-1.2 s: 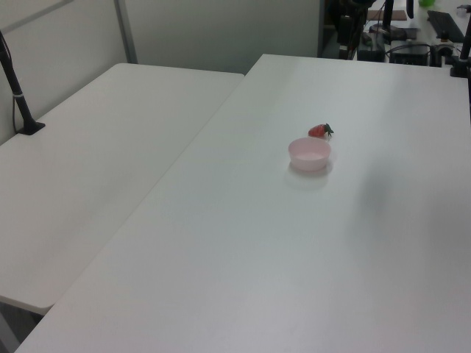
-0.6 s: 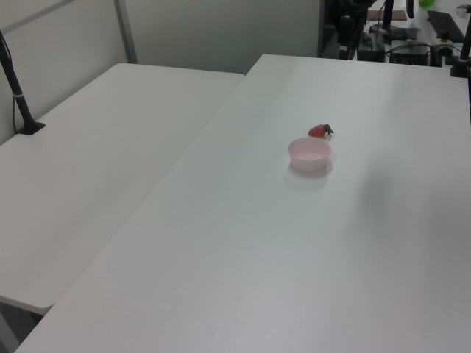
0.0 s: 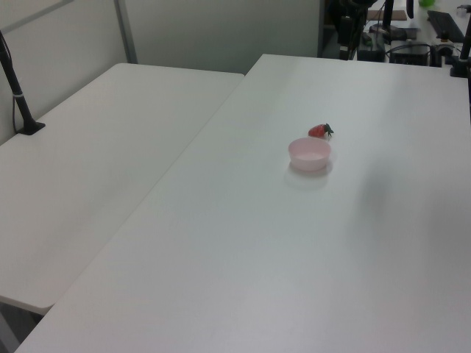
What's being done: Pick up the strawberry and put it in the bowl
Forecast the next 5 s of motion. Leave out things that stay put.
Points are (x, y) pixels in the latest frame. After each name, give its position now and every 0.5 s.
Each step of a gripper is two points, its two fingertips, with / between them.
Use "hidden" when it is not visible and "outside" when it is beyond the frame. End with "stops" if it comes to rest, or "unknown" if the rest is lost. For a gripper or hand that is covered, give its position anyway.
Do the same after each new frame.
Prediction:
red strawberry: (320, 131) (320, 131) (320, 131) (320, 131) (320, 131) (320, 131) (320, 127) (319, 123) (316, 136) (311, 156) (308, 156)
gripper: (353, 47)/(343, 60) (354, 43)/(350, 57) (343, 64)/(332, 77) (327, 102)/(313, 115) (326, 121)/(313, 133) (323, 127)/(314, 137) (322, 129)/(315, 136) (323, 113)/(317, 120) (316, 136)/(310, 144) (317, 138)/(307, 152) (334, 82)/(319, 96)

